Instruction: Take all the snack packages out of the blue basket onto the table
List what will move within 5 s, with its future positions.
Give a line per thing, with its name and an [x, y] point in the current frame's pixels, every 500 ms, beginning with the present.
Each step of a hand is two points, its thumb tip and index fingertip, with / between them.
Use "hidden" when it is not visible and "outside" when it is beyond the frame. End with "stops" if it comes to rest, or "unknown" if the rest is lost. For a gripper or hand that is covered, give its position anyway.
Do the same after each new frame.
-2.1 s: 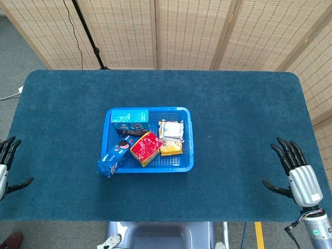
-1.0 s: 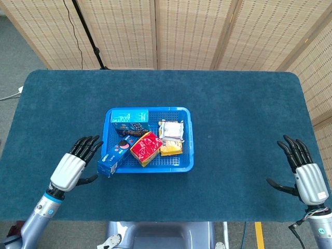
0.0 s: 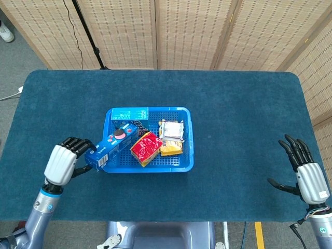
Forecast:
long blue Oreo box: [112, 147] [53, 127] [64, 137] [76, 147] [82, 156] stops
light blue cookie box: [130, 121] [130, 122] [130, 122] [130, 122] [130, 122] [130, 122] [124, 117] [96, 96] [80, 105] [80, 116] [80, 116]
left robot hand: [91, 167]/[96, 149] [37, 156]/[35, 136] [52, 157]/[47, 128] [76, 151]/[73, 114] [99, 137]/[103, 99] [129, 133]/[136, 97] [122, 124]/[125, 105] [93, 105]/[90, 82] [72, 109]/[64, 77] [52, 122]/[36, 80] [29, 148]/[6, 108]
right robot hand: [268, 179]/[279, 141] [265, 182]/[275, 143] [264, 181]/[272, 143] [264, 180]/[272, 142] [264, 177]/[271, 140] [267, 173]/[276, 135] [266, 175]/[274, 137] [263, 177]/[269, 139] [257, 175]/[258, 137] [233, 166]/[225, 126] [198, 163]/[177, 128]

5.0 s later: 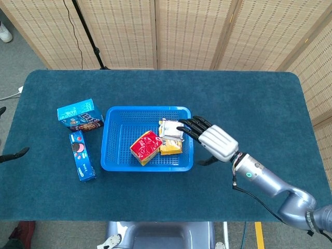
red and yellow Lipo bag: [146, 147] [146, 147] [146, 147] [145, 147] [175, 113] [222, 102] [243, 122] [249, 143] [251, 147] stops
left robot hand: [29, 148]/[6, 108] [29, 149]/[6, 109] [29, 149]/[7, 109] [30, 149]/[7, 108] [33, 151]/[13, 111] [34, 154]/[15, 114] [32, 155]/[12, 114] [29, 154]/[8, 114] [26, 154]/[5, 114] stops
right robot hand: [198, 163]/[177, 128] [171, 167]/[147, 134] [155, 163]/[133, 136] [152, 156]/[136, 137] [183, 125]/[172, 104] [227, 115]/[219, 93] [222, 127]/[212, 101] [188, 136]/[173, 102] [169, 145]/[154, 114] [167, 145]/[155, 120] [168, 143]/[159, 121]

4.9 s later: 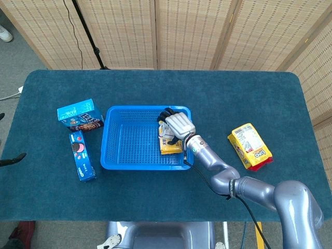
small white snack packet: [172, 130] [173, 133] [177, 131] [206, 111] [207, 121] stops
flat yellow snack packet: [170, 137] [170, 136] [171, 138] [171, 138] [171, 138] [171, 138] [171, 138] [171, 138] [171, 139] [171, 133] [180, 108]
left robot hand: [26, 154]/[4, 114] [26, 154]/[5, 114] [27, 154]/[6, 114] [30, 156]/[10, 116] [33, 156]/[14, 116] [31, 156]/[12, 116] [31, 155]/[12, 115] [31, 155]/[12, 115] [31, 155]/[12, 115] [31, 155]/[12, 115] [33, 157]/[16, 117]
right robot hand: [168, 143]/[158, 120] [168, 142]/[162, 126] [173, 136]/[168, 122] [203, 119]/[195, 99] [182, 145]/[163, 110] [167, 158]/[143, 127] [167, 155]/[147, 125] [168, 155]/[151, 126] [169, 154]/[156, 130] [169, 146]/[159, 128] [177, 124]/[169, 100]

